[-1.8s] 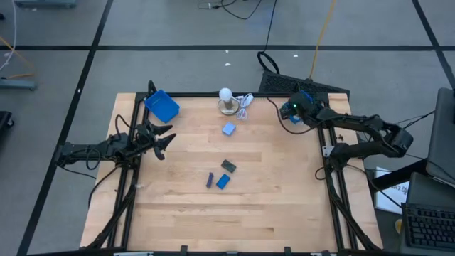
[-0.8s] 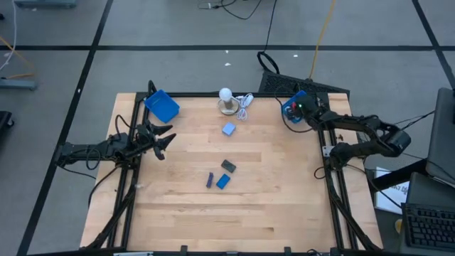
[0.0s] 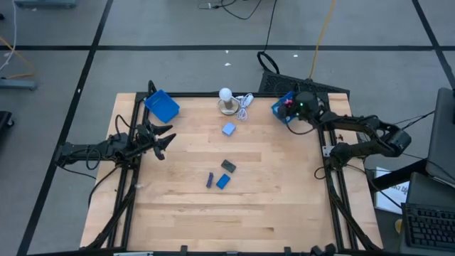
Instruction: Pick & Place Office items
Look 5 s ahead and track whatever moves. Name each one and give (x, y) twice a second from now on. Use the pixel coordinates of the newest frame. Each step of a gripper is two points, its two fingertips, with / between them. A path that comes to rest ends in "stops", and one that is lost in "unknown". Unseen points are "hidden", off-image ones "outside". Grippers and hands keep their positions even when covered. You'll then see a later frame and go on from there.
pink block: (289, 103) hidden (291, 104) (291, 103) (291, 103) (296, 102) stops
robot's right gripper: (282, 105)/(288, 103) (263, 109)/(267, 105) (274, 118)/(280, 115) (278, 115)/(284, 112) (271, 121)/(276, 118) (277, 117)/(283, 115) (278, 117)/(285, 115) (254, 122)/(258, 118) (235, 145)/(239, 134) (227, 133)/(235, 122) (226, 135)/(233, 124)

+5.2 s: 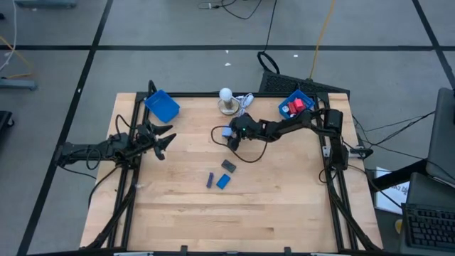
light blue box: (228, 131) (227, 132) (227, 134) (232, 134) (241, 130) (259, 122) (277, 113) (288, 108) hidden hidden hidden
robot's right gripper: (225, 135)/(232, 124) (228, 136)/(233, 127) (227, 139)/(231, 130) (228, 141)/(231, 130) (239, 139)/(243, 128) (257, 130)/(263, 120) (277, 116)/(287, 109) (298, 113)/(309, 110) (304, 113)/(314, 110) (298, 111)/(309, 107) (297, 111)/(308, 107)

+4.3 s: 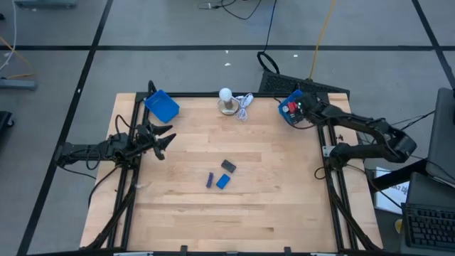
robot's right gripper: (301, 112)/(311, 108) (297, 111)/(308, 108) (295, 110)/(308, 105) (289, 102)/(302, 100) (269, 128)/(271, 119) (275, 147)/(275, 132) (279, 154)/(280, 139) (285, 166)/(283, 148) (288, 166)/(286, 148) (287, 162)/(287, 145) (287, 162)/(287, 145)

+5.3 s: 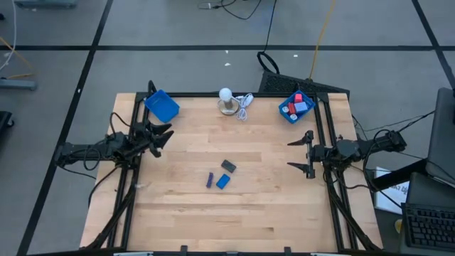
robot's left gripper: (172, 125)/(174, 131) (171, 124)/(174, 130) (173, 128)/(173, 133) (198, 141)/(200, 148) (234, 161)/(234, 171) (231, 161)/(232, 171) (228, 148)/(230, 156) (227, 152)/(230, 159) (226, 153)/(231, 159) (227, 154)/(231, 161) (229, 155)/(229, 165)

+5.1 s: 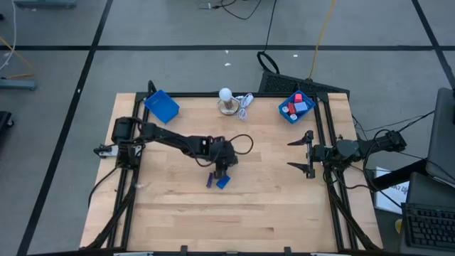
dark gray eraser: (230, 160) (230, 160) (231, 160) (232, 159) (222, 148) (209, 134) (186, 112) hidden hidden hidden hidden
robot's left gripper: (229, 156)/(230, 165) (230, 157)/(231, 166) (230, 155)/(232, 164) (232, 155)/(234, 161) (231, 148)/(232, 155) (211, 134)/(214, 140) (185, 111)/(191, 114) (160, 99)/(166, 98) (161, 105)/(167, 103) (157, 107)/(167, 104) (165, 100)/(176, 99)

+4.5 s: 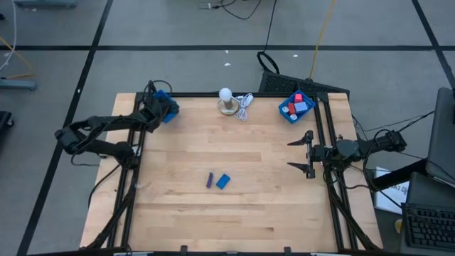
robot's left gripper: (157, 107)/(167, 104) (165, 100)/(176, 99) (178, 98)/(186, 99) (201, 111)/(199, 118) (208, 152)/(200, 164) (214, 177)/(218, 187) (203, 186)/(212, 193) (205, 177)/(215, 183) (201, 179)/(212, 184) stops

